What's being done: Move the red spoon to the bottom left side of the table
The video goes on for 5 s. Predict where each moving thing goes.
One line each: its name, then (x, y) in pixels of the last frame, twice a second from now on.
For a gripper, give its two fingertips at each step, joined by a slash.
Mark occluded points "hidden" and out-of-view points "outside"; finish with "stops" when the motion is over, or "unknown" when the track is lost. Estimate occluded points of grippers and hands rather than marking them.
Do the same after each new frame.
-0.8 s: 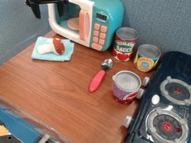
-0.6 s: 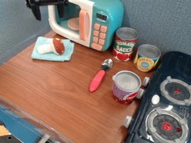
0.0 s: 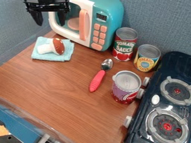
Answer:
red-handled spoon: (101, 75) (101, 75) (101, 75) (101, 75) (101, 75) (98, 71) (95, 68) (79, 64) (55, 61) (35, 61) (33, 74)
black robot gripper: (40, 25)/(63, 25) (67, 35)/(89, 38) (85, 56)/(105, 62) (91, 67)/(109, 74) (91, 73)/(108, 81) (90, 70)/(104, 76) (90, 68)/(100, 71) (75, 65)/(84, 66) (49, 63)/(59, 61) (29, 64)/(39, 59) (27, 77)/(37, 72)

